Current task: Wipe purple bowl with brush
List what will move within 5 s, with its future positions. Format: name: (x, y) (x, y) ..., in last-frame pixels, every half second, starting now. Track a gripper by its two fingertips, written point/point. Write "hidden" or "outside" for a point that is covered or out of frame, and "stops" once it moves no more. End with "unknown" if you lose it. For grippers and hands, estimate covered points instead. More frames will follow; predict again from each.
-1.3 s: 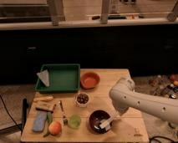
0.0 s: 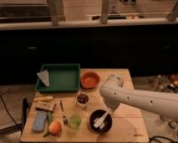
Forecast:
white dish brush: (104, 116) (104, 116) (104, 116) (105, 116) (110, 113) (109, 109) (107, 115) (111, 113) (110, 109) (109, 112) (109, 115)
robot's right gripper: (112, 112)/(111, 111) (120, 111)/(119, 110) (113, 106)/(112, 105) (112, 112)/(111, 111) (119, 111)/(118, 110) (116, 105)/(115, 105) (114, 110)/(113, 110) (121, 112)/(120, 111) (116, 105)/(115, 104) (113, 108)/(112, 107) (115, 110)/(114, 109)

